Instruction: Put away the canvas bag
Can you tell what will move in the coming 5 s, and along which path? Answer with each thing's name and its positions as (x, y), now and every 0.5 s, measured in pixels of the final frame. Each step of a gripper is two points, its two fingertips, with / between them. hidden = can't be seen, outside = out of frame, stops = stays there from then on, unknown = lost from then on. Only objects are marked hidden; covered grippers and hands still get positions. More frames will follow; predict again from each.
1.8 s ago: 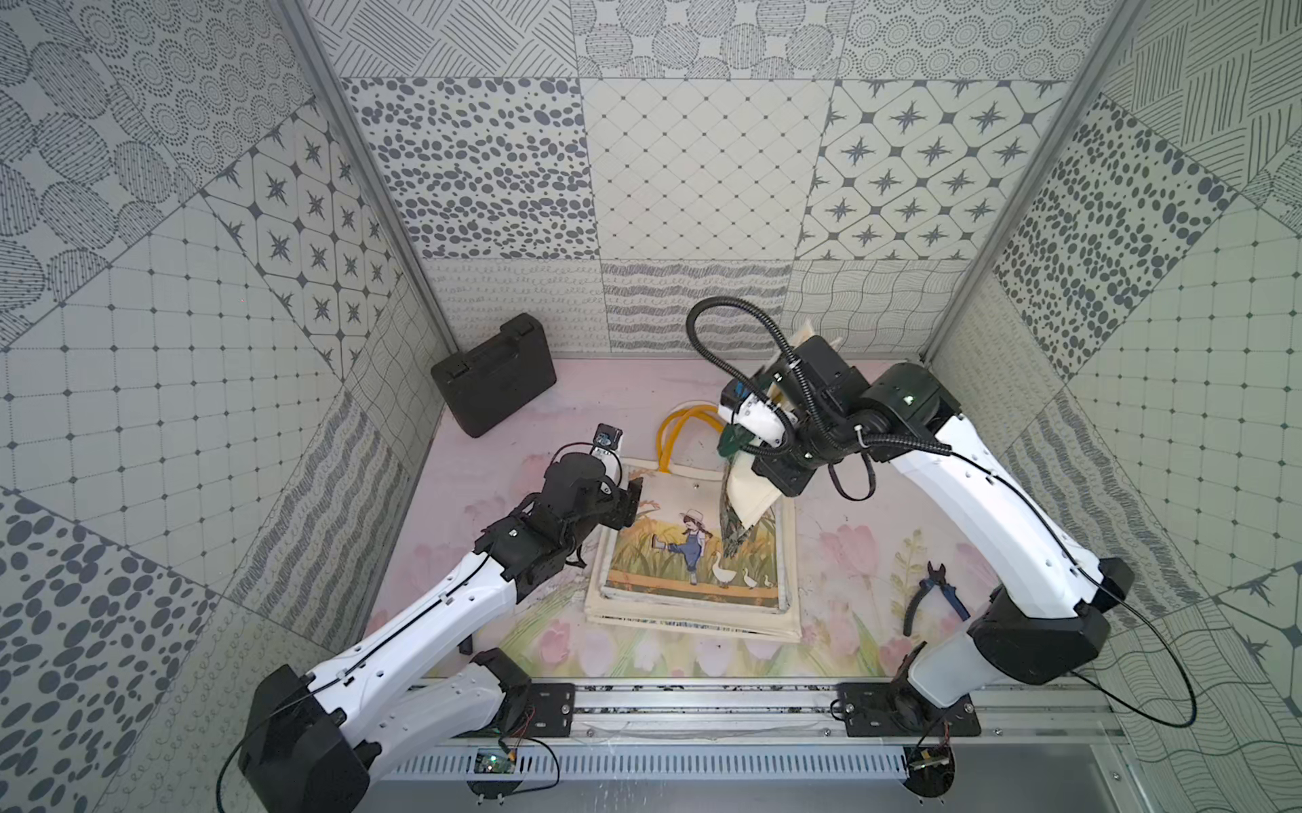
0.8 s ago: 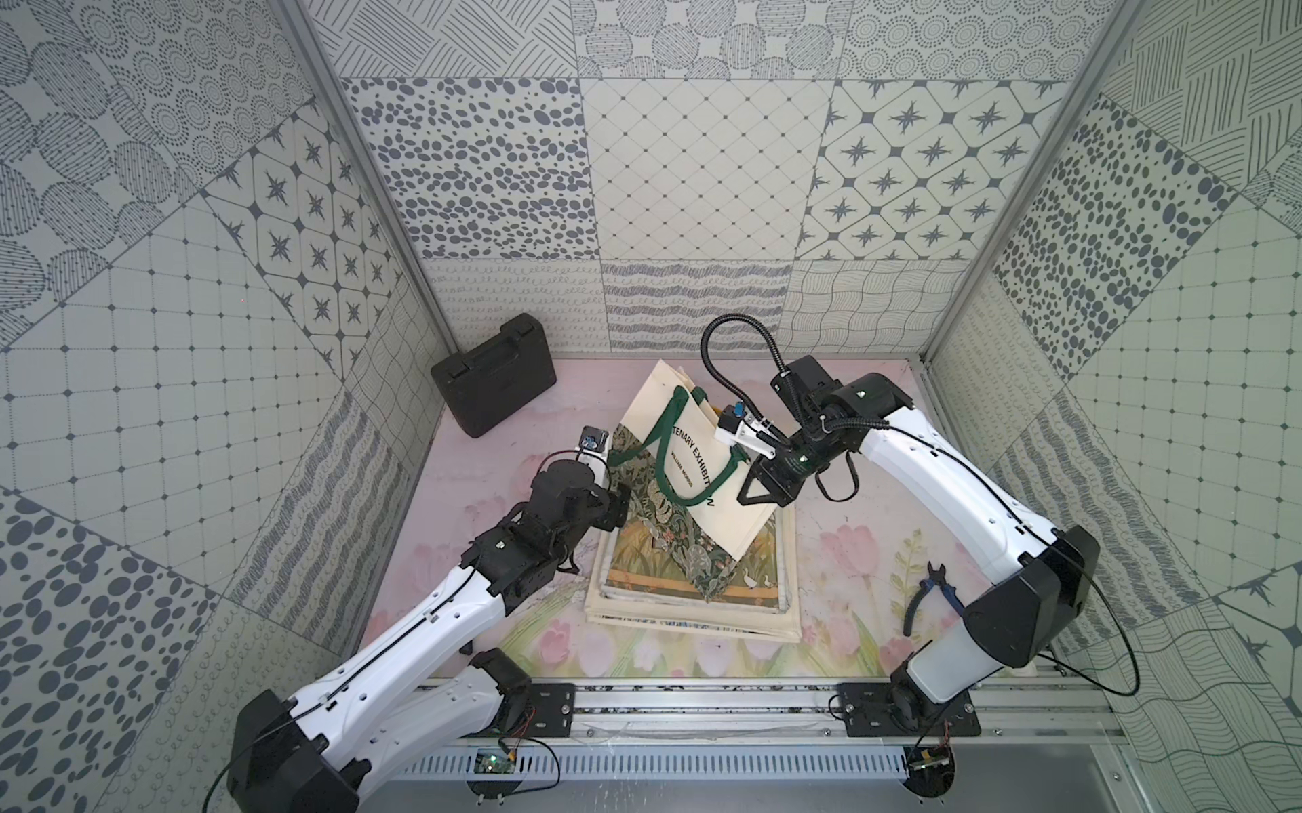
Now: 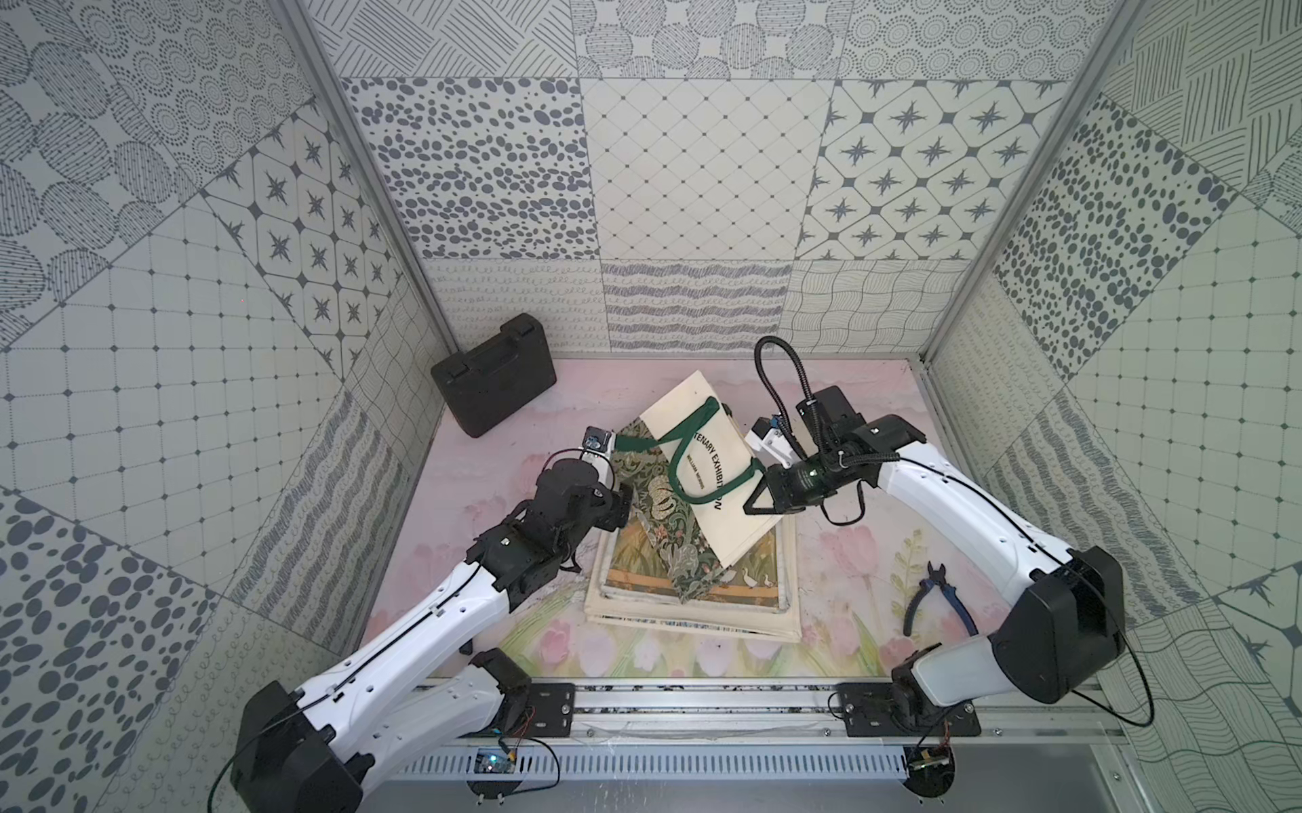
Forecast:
green-handled Morris canvas bag: (694, 484) (702, 480) (690, 492) (670, 498) (671, 499) (674, 500) (677, 502) (673, 496) (668, 487) (673, 488) (651, 522)
yellow-handled farm-print canvas bag: (696, 545) (696, 545) (694, 545) (671, 545) (671, 545) (671, 545) (671, 545) (670, 544) (668, 543) (667, 547) (652, 570)
white-handled cream canvas bag: (696, 553) (696, 553) (694, 553) (671, 555) (671, 555) (671, 555) (671, 555) (670, 554) (668, 553) (669, 559) (656, 584)
robot's right gripper: (746, 509)/(748, 509) (746, 508)/(748, 508) (730, 525)/(731, 526) (714, 541)/(720, 545) (728, 549)/(741, 557) (732, 548)/(747, 560) (712, 552)/(725, 565) (700, 548)/(707, 557) (702, 532)/(702, 533) (704, 486)/(705, 487) (699, 519)/(699, 520)

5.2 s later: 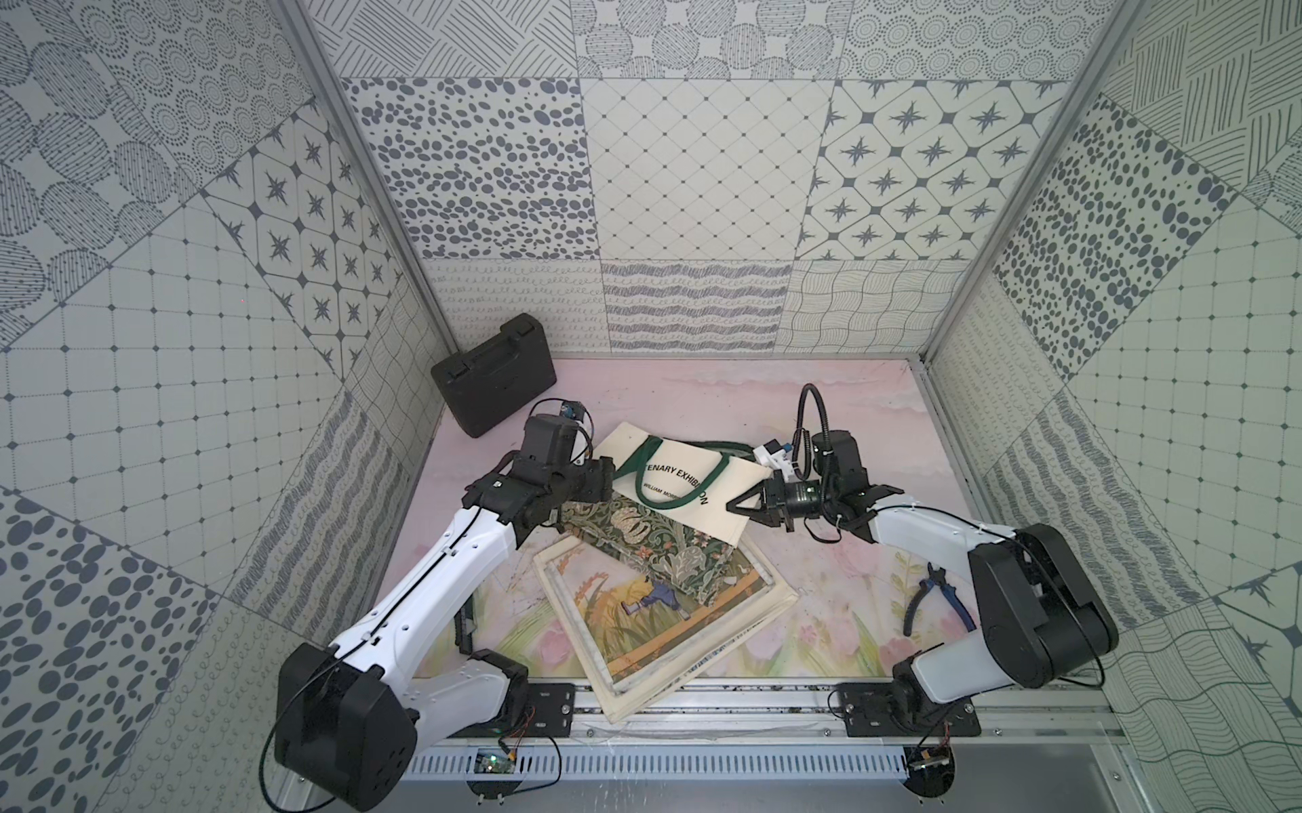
green-handled Morris canvas bag: (665, 512) (673, 508) (681, 504) (686, 502) (686, 500) (680, 482) (667, 483) (666, 501) (667, 522) (667, 541) (668, 547)
robot's left gripper: (573, 466)/(613, 470) (584, 482)/(622, 481) (596, 452)/(622, 448) (603, 463)/(625, 458) (619, 453)/(619, 452) (627, 462)/(628, 462) (621, 490)/(622, 489) (609, 548)/(610, 548) (603, 589)/(604, 588) (588, 613)/(614, 582) (575, 598)/(608, 569)
robot's right gripper: (728, 507)/(728, 508) (751, 506)/(752, 507) (755, 512)/(755, 513) (755, 512)/(755, 512) (754, 502)/(754, 503) (746, 470)/(746, 471) (733, 458)/(734, 459) (729, 500)/(729, 501) (718, 500)/(719, 501) (711, 480)/(716, 485) (731, 479)/(744, 488)

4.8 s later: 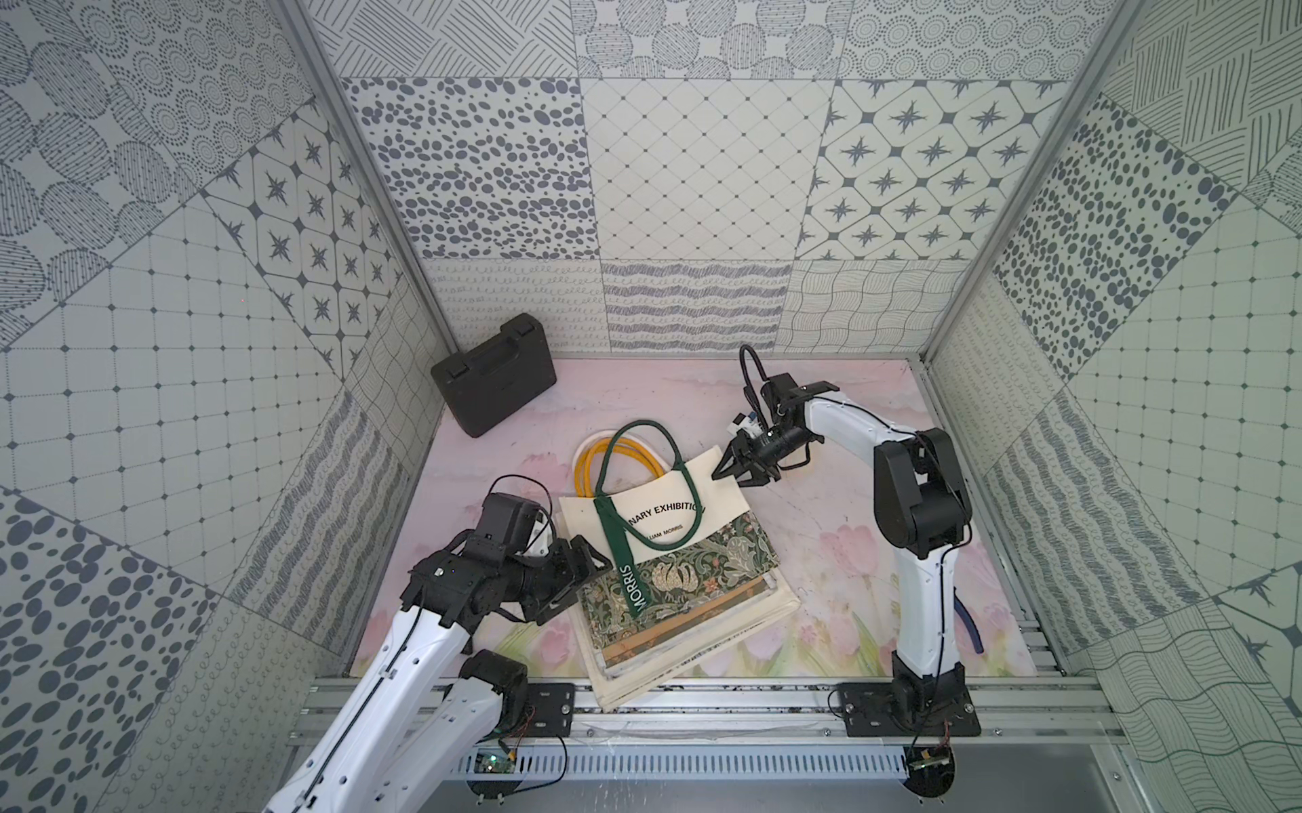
green-handled Morris canvas bag: (667, 545) (669, 549) (669, 549) (678, 533) (689, 507) (695, 500) (701, 502) (702, 508) (694, 523) stops
yellow-handled farm-print canvas bag: (665, 565) (667, 565) (667, 565) (678, 549) (689, 525) stops
white-handled cream canvas bag: (669, 577) (669, 577) (669, 577) (679, 561) (688, 536) stops
robot's left gripper: (578, 597)/(610, 566) (567, 606)/(598, 576) (557, 620)/(588, 589) (581, 574)/(602, 552) (599, 513)/(620, 498) (605, 498)/(631, 482) (632, 496)/(634, 494) (632, 502)/(632, 502) (623, 522)/(624, 522) (602, 521)/(621, 513) (615, 513)/(616, 513)
robot's right gripper: (715, 476)/(726, 485) (731, 501)/(744, 510) (727, 508)/(740, 517) (727, 510)/(739, 518) (736, 509)/(749, 518) (747, 498)/(758, 506) (756, 512)/(760, 515) (755, 514)/(759, 517) (748, 528)/(752, 531) (761, 520)/(773, 529) (750, 519)/(753, 520)

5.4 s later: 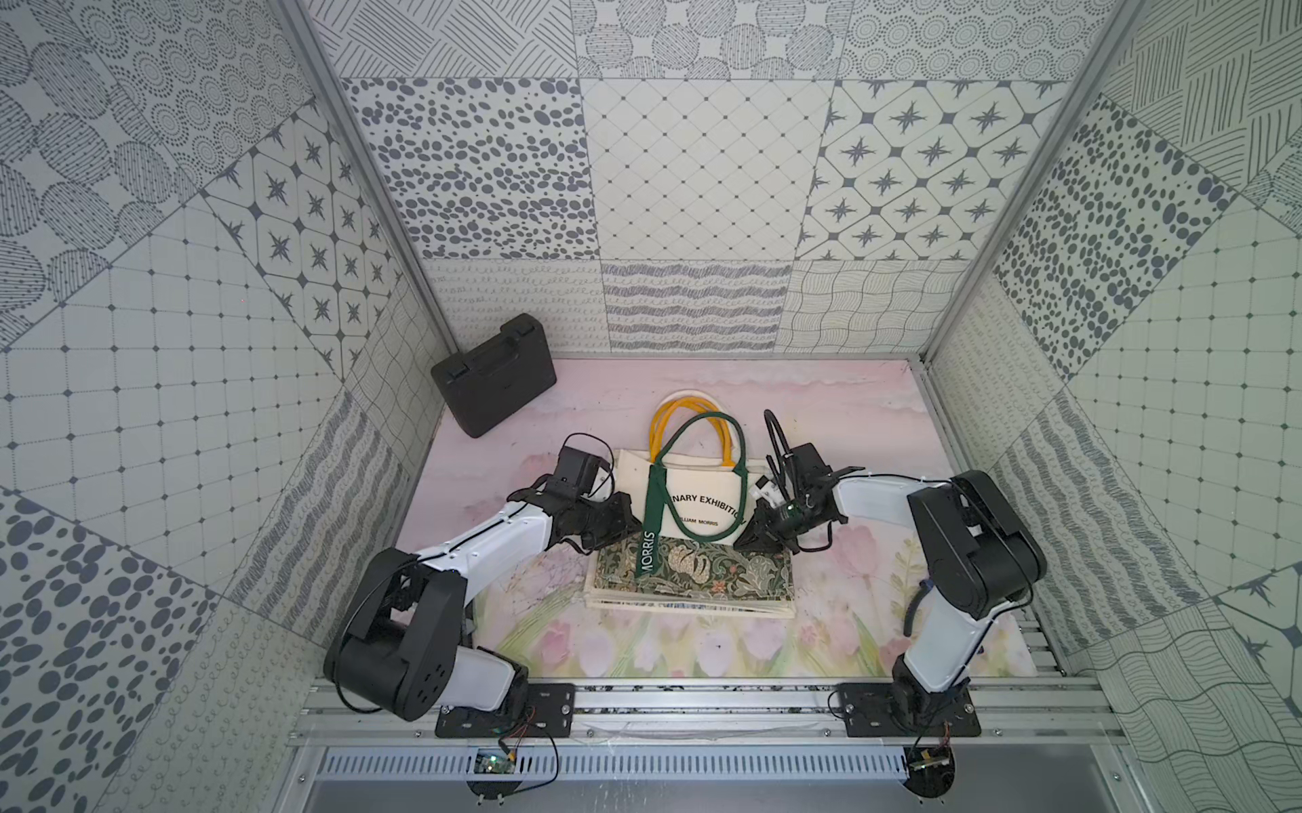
robot's left gripper: (641, 528)/(641, 528) (632, 528)/(632, 528) (619, 520)/(619, 520) (649, 538)/(650, 538) (639, 576)/(639, 576) (629, 574)/(630, 574) (624, 569)/(624, 569) (634, 496)/(635, 496) (628, 490)/(629, 490) (618, 490)/(619, 490) (614, 515)/(614, 514)
robot's right gripper: (735, 546)/(737, 547) (754, 536)/(755, 538) (778, 546)/(779, 547) (729, 562)/(730, 562) (746, 576)/(748, 577) (772, 584)/(776, 586) (783, 574)/(786, 576) (772, 508)/(774, 509) (770, 501)/(770, 501) (781, 504)/(781, 504) (750, 516)/(750, 516)

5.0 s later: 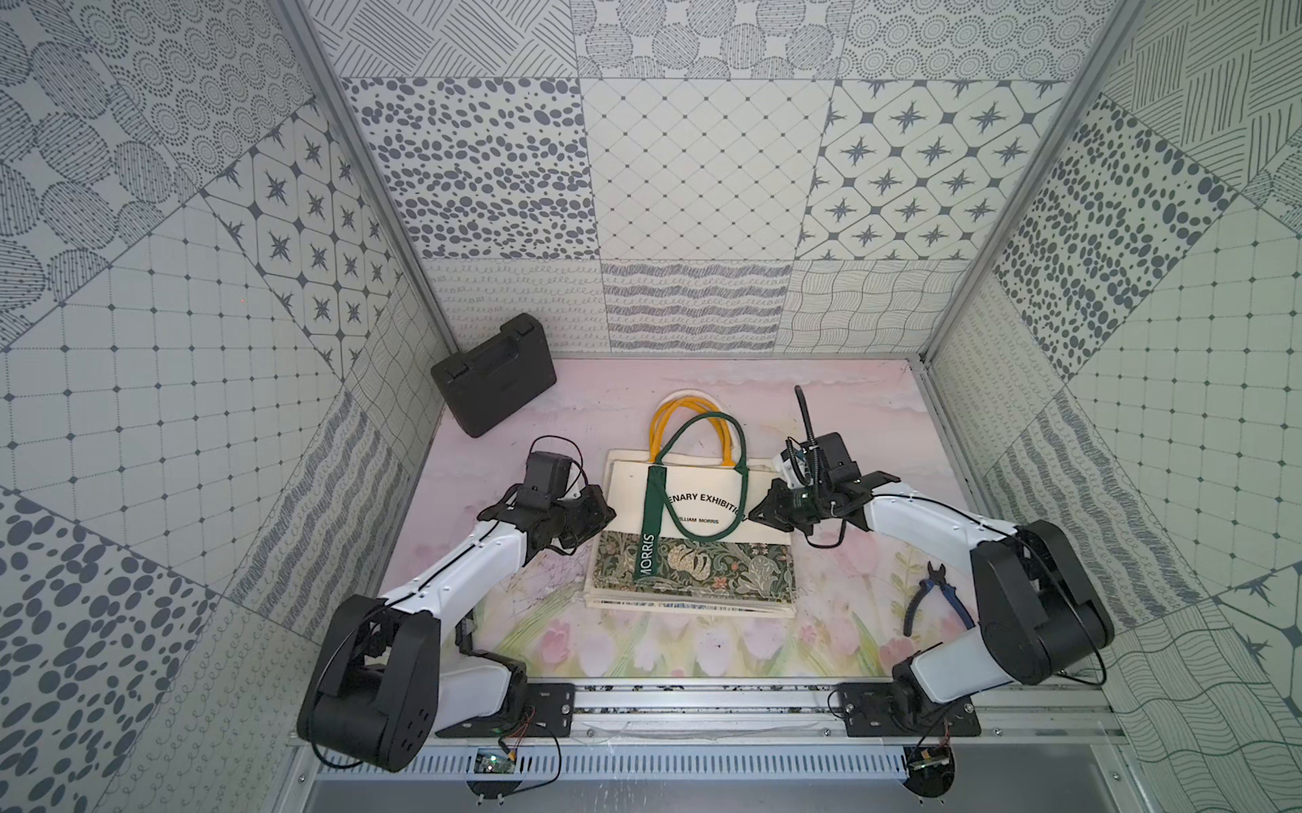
robot's left gripper: (614, 515)/(614, 514) (621, 532)/(622, 532) (621, 536)/(621, 536) (630, 535)/(630, 534) (669, 542)/(669, 542) (672, 547)/(673, 547) (673, 547)/(674, 547) (673, 546)/(673, 546) (669, 536)/(670, 536) (704, 499)/(704, 499) (680, 508)/(681, 508)
robot's right gripper: (751, 515)/(751, 516) (734, 522)/(734, 522) (728, 459)/(728, 459) (732, 434)/(733, 434) (707, 426)/(708, 426) (700, 422)/(701, 422) (681, 418)/(681, 418) (678, 427)/(678, 427) (721, 455)/(721, 455) (703, 481)/(704, 481) (742, 519)/(743, 520)

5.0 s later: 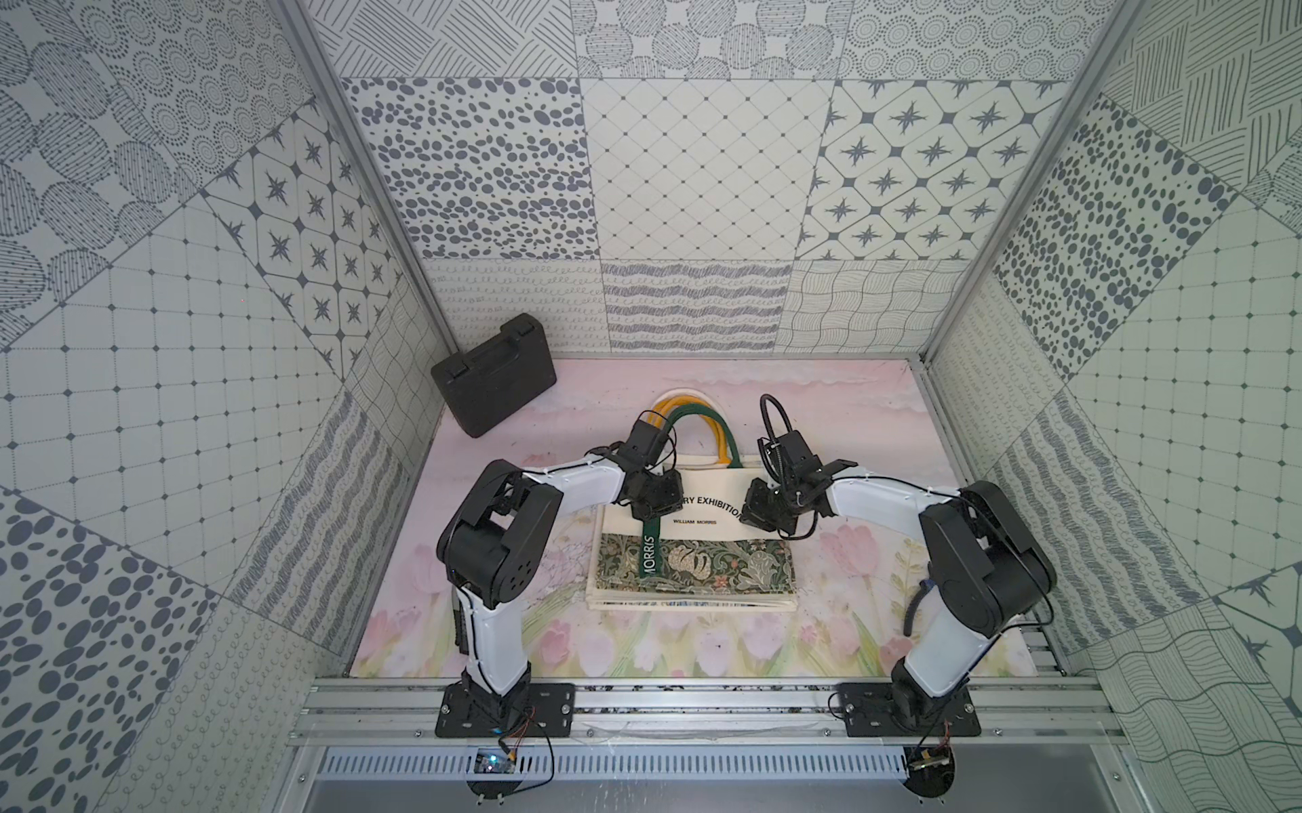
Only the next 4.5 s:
robot's left gripper: (680, 508)/(681, 508) (641, 513)/(641, 513) (628, 571)/(628, 571) (617, 585)/(617, 585) (617, 586)/(617, 586) (612, 567)/(613, 566) (616, 551)/(617, 551) (617, 531)/(618, 530) (623, 485)/(623, 484) (625, 483)/(626, 482)
robot's right gripper: (742, 519)/(743, 520) (763, 531)/(765, 532) (724, 559)/(727, 560) (741, 575)/(744, 577) (782, 558)/(785, 560) (785, 555)/(787, 557) (763, 558)/(764, 559) (757, 518)/(758, 519) (752, 510)/(753, 511) (747, 489)/(748, 489)

